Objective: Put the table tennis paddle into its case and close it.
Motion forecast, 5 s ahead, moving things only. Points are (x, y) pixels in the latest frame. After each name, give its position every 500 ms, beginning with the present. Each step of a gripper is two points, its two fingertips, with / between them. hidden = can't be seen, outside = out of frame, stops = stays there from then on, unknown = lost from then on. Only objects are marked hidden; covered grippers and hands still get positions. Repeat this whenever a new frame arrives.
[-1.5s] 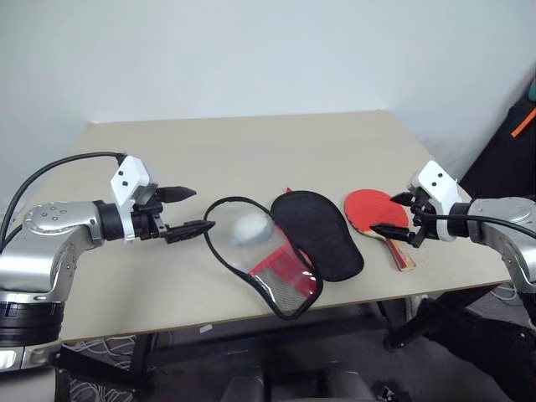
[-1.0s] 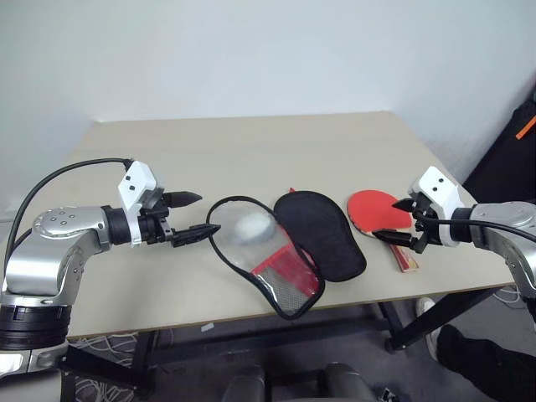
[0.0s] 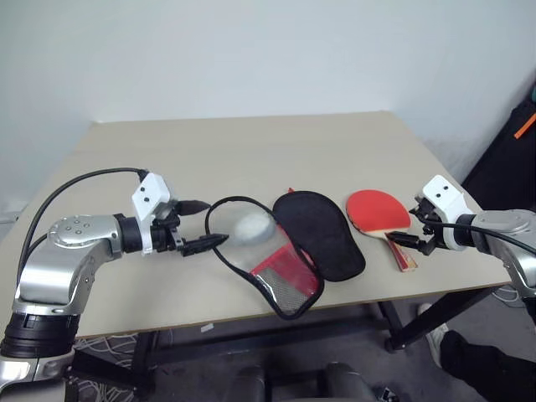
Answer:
red table tennis paddle: (382, 222) (382, 214) (382, 205) (326, 187) (309, 221) (312, 225) (312, 225) (317, 225) stops
red and black paddle case: (286, 247) (284, 247) (283, 247) (282, 247) (283, 247) (284, 246) (284, 246) (297, 241) (317, 236) (321, 234) (322, 234)
left gripper: (211, 205)/(229, 236) (208, 206)/(226, 237) (206, 207)/(224, 237) (205, 203)/(224, 234) (205, 205)/(224, 235) (206, 207)/(225, 236) (183, 225)/(197, 245) (255, 245)/(259, 250) (301, 257)/(303, 261) (314, 267)/(317, 272) (328, 268)/(330, 272)
right gripper: (408, 212)/(385, 234) (402, 214)/(385, 230) (396, 216)/(384, 226) (343, 211)/(336, 217) (327, 237)/(319, 245) (329, 240)/(319, 249) (367, 199)/(342, 219) (368, 193)/(342, 211) (388, 177)/(361, 194) (387, 177)/(359, 194) (380, 181)/(352, 197)

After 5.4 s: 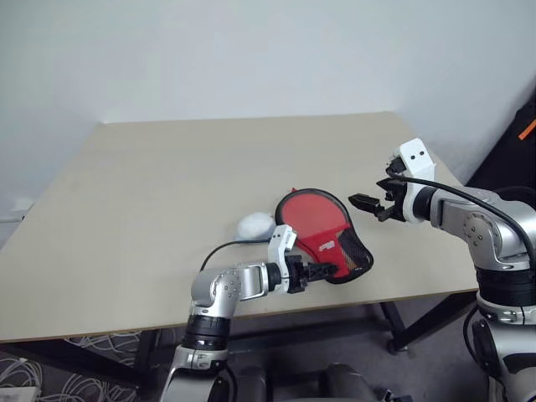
red table tennis paddle: (317, 225) (317, 225) (314, 227) (309, 250) (305, 268) (306, 273) stops
red and black paddle case: (322, 234) (322, 234) (318, 236) (311, 262) (306, 283) (307, 290) stops
white and blue plush zipper charm: (255, 229) (255, 229) (251, 230) (245, 232) (241, 237) stops
left gripper: (337, 266)/(338, 270) (338, 259)/(339, 262) (314, 266)/(316, 270) (298, 296)/(300, 300) (287, 321)/(288, 325) (293, 322)/(294, 327) (276, 290)/(297, 312) (295, 267)/(315, 293) (306, 260)/(322, 282) (314, 278)/(319, 285) (316, 282)/(318, 286)
right gripper: (375, 183)/(348, 199) (374, 183)/(345, 199) (371, 184)/(343, 199) (366, 187)/(339, 202) (360, 188)/(334, 203) (357, 189)/(331, 204) (353, 192)/(327, 208) (332, 185)/(308, 203) (319, 186)/(296, 204) (313, 183)/(291, 202) (289, 194)/(269, 214)

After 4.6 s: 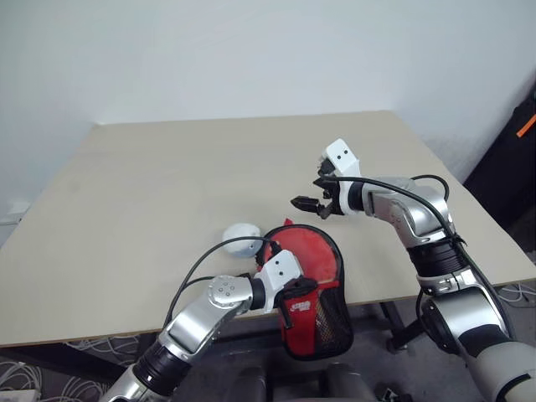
white and blue plush zipper charm: (242, 240) (242, 240) (242, 240) (242, 240) (241, 242) (243, 234) (250, 219) (271, 203) (301, 200) (335, 197) (343, 208)
right gripper: (312, 183)/(290, 201) (283, 197)/(264, 217) (255, 211)/(239, 234) (247, 219)/(236, 234) (244, 228)/(238, 236) (243, 221)/(240, 224) (252, 208)/(250, 211) (271, 193)/(269, 196) (301, 191)/(299, 194) (333, 190)/(332, 193) (344, 199)/(343, 202)

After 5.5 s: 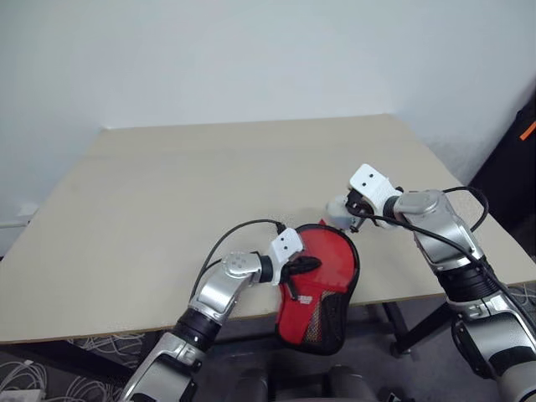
white and blue plush zipper charm: (343, 213) (368, 227) (380, 237) (382, 252) (383, 278) (380, 307) (377, 318) (374, 317) (372, 316) (360, 333) (349, 350)
right gripper: (347, 203)/(345, 207) (374, 219)/(372, 222) (388, 231)/(386, 235) (393, 247)/(391, 254) (395, 277)/(394, 286) (395, 308)/(396, 319) (390, 318)/(392, 329) (384, 312)/(384, 322) (380, 307)/(380, 317) (369, 330)/(371, 341) (358, 354)/(362, 365)

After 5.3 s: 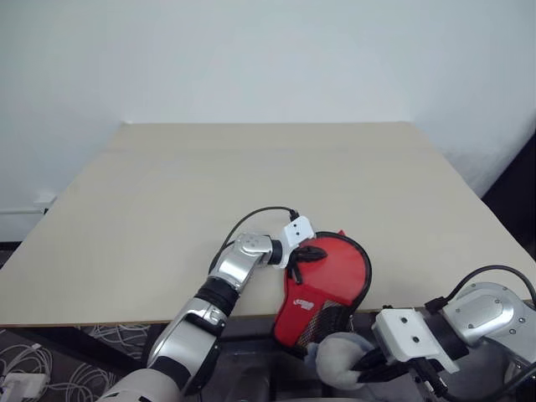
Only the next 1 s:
white and blue plush zipper charm: (342, 360) (326, 383) (329, 391)
right gripper: (352, 368)/(357, 379) (338, 394)/(344, 400) (318, 357)/(347, 398)

